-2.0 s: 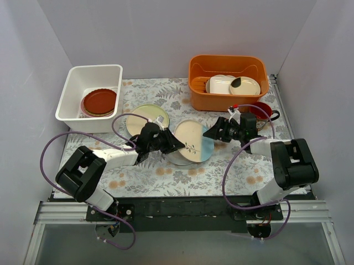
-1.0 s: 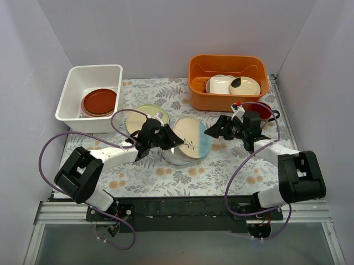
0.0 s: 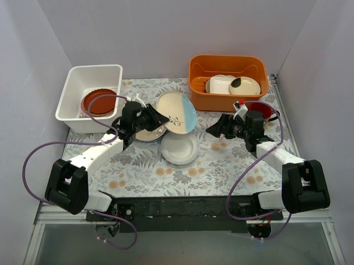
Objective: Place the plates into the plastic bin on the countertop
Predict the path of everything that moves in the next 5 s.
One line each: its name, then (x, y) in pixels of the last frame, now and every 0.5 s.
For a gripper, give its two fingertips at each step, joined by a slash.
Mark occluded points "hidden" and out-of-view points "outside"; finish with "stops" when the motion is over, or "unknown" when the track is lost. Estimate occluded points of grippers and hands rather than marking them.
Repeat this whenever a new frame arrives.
cream and blue plate: (176, 113) (169, 107) (161, 99) (151, 94) (137, 87) (129, 84) (119, 80) (104, 80) (97, 85) (91, 86) (93, 93)
robot's left gripper: (167, 120)/(169, 119) (159, 114)/(161, 112) (152, 107)/(153, 105) (142, 102)/(144, 100) (130, 97)/(131, 95) (122, 93)/(122, 91) (115, 89)/(116, 87) (98, 91)/(99, 89) (92, 95)/(92, 92) (87, 96)/(88, 93) (89, 103)/(90, 101)

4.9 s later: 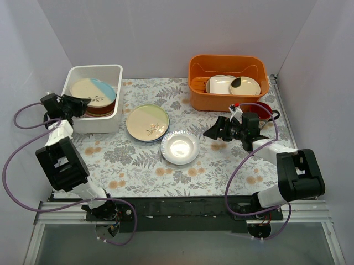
cream and blue plate: (93, 93) (95, 94) (96, 96) (97, 97) (97, 98) (97, 98) (95, 101) (92, 106) stops
robot's left gripper: (89, 101)/(89, 99) (92, 104)/(93, 101) (92, 102)/(94, 100) (89, 109)/(98, 95) (88, 110)/(99, 96) (84, 107)/(98, 94) (81, 103)/(96, 91) (85, 102)/(100, 90) (103, 91)/(117, 81) (117, 88)/(131, 80) (125, 87)/(138, 81)
robot's right gripper: (204, 133)/(214, 134) (203, 133)/(213, 134) (203, 133)/(213, 134) (203, 133)/(212, 134) (203, 133)/(212, 135) (202, 134)/(212, 135) (202, 135)/(211, 136) (200, 135)/(210, 137) (198, 135)/(208, 136) (194, 136)/(203, 137) (192, 139)/(198, 139)

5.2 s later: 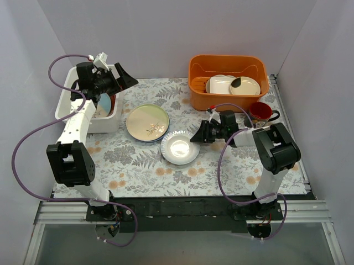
white fluted plate: (180, 147) (178, 148) (179, 148) (181, 147) (184, 142) (189, 138) (193, 138) stops
robot's left gripper: (125, 87)/(138, 81) (128, 88)/(140, 82) (137, 91)/(147, 86) (149, 97)/(157, 92) (160, 103)/(168, 99) (170, 117)/(179, 113) (179, 125)/(186, 123) (184, 130)/(187, 129) stops
robot's right gripper: (190, 140)/(194, 140) (189, 140)/(189, 140) (190, 140)/(190, 140) (192, 140)/(192, 140) (196, 135)/(196, 135) (203, 132)/(203, 132) (207, 133)/(207, 133) (208, 132)/(208, 132) (209, 131)/(209, 131) (205, 130)/(210, 132) (205, 130)/(211, 132)

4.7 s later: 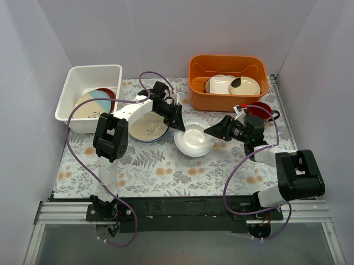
white fluted plate: (194, 137) (194, 137) (189, 130) (172, 110) (156, 100) (142, 93) (128, 88) (113, 86) (101, 86) (97, 87) (95, 91)
robot's left gripper: (184, 131)/(185, 131) (183, 131)/(185, 131) (179, 125)/(180, 125) (159, 106)/(160, 106) (146, 100)/(147, 99) (128, 98)/(129, 97) (116, 94)/(117, 93) (102, 93)/(103, 91) (91, 95)/(92, 94) (87, 97)/(87, 95) (86, 100)/(87, 98)

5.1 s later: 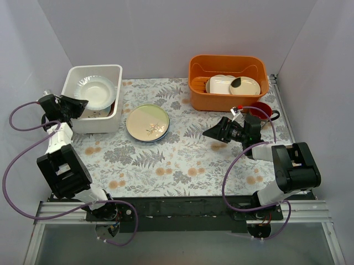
white fluted plate: (95, 93) (95, 95) (96, 97) (96, 100) (89, 105) stops
robot's left gripper: (86, 103)/(86, 101) (86, 107)/(86, 105) (84, 108)/(89, 97) (80, 108)/(89, 92) (75, 105)/(84, 89) (76, 103)/(87, 87) (92, 97)/(104, 84) (103, 95)/(117, 83) (117, 95)/(131, 85) (129, 96)/(144, 88) (131, 96)/(146, 89)
robot's right gripper: (203, 132)/(210, 135) (203, 132)/(209, 135) (203, 132)/(209, 135) (203, 132)/(209, 135) (202, 133)/(208, 135) (201, 132)/(207, 135) (200, 133)/(206, 135) (197, 133)/(203, 135) (192, 134)/(198, 136) (187, 136)/(194, 138) (180, 138)/(187, 140)

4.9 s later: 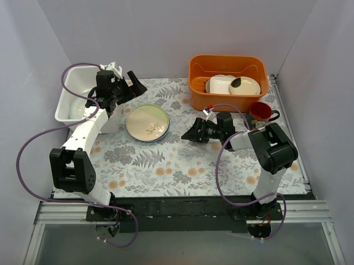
cream and green plate: (148, 123) (148, 123) (148, 123) (147, 123) (146, 123) (146, 124) (154, 128) (174, 130) (179, 129) (181, 129) (184, 129)
robot's left gripper: (131, 96)/(146, 88) (131, 96)/(146, 89) (132, 96)/(147, 89) (132, 96)/(148, 89) (132, 96)/(148, 89) (134, 95)/(149, 88) (142, 98)/(158, 93) (152, 105)/(167, 101) (157, 117)/(167, 115) (161, 123)/(170, 121) (165, 122)/(173, 120)
robot's right gripper: (182, 137)/(189, 139) (174, 136)/(180, 138) (165, 127)/(169, 127) (165, 122)/(169, 123) (166, 123)/(169, 123) (166, 121)/(166, 121) (174, 124)/(174, 124) (196, 125)/(196, 125) (200, 124)/(200, 124) (202, 124)/(202, 124) (204, 123)/(204, 123)

